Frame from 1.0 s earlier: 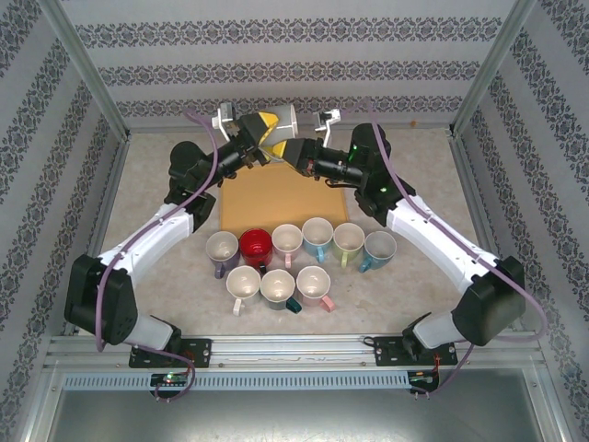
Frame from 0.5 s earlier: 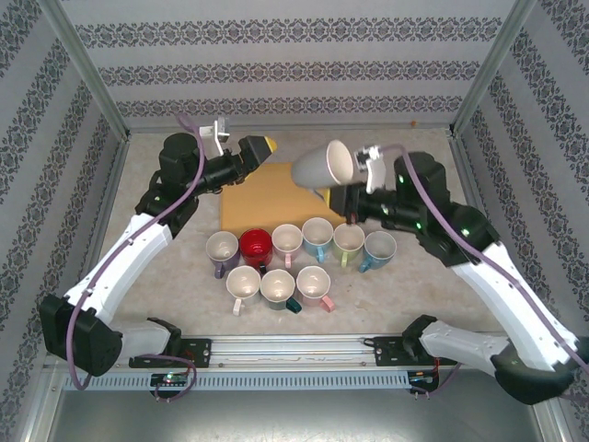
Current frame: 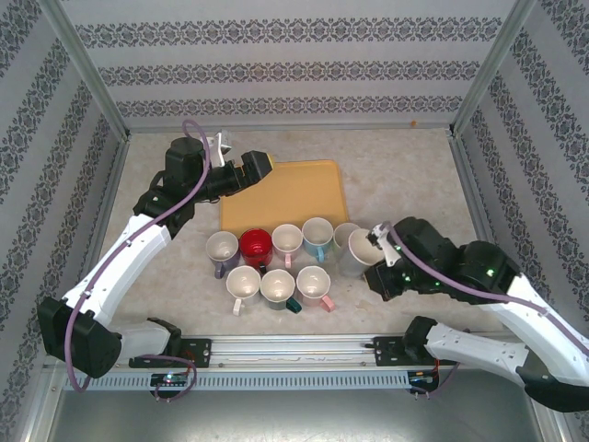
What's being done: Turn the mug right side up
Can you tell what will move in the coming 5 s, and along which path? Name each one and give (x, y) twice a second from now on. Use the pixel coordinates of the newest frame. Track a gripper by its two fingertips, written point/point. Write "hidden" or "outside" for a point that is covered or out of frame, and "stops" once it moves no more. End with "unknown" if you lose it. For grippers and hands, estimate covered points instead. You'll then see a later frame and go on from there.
grey mug with white interior: (361, 253) (356, 265) (352, 277) (348, 287) stops
robot's left gripper: (253, 174)/(273, 163) (249, 177)/(270, 167) (247, 179)/(269, 170) (245, 182)/(267, 174) (245, 186)/(266, 177) (243, 186)/(265, 178) (239, 183)/(266, 178) (195, 161)/(231, 159) (146, 207)/(179, 200) (150, 218)/(182, 210) (164, 209)/(195, 205)
robot's right gripper: (368, 276)/(371, 275) (371, 301)/(374, 299) (359, 300)/(362, 299) (355, 306)/(361, 304) (350, 309)/(360, 305) (345, 307)/(368, 298) (331, 248)/(367, 242) (332, 141)/(368, 146) (377, 155)/(411, 157) (398, 218)/(430, 224) (392, 200)/(422, 204)

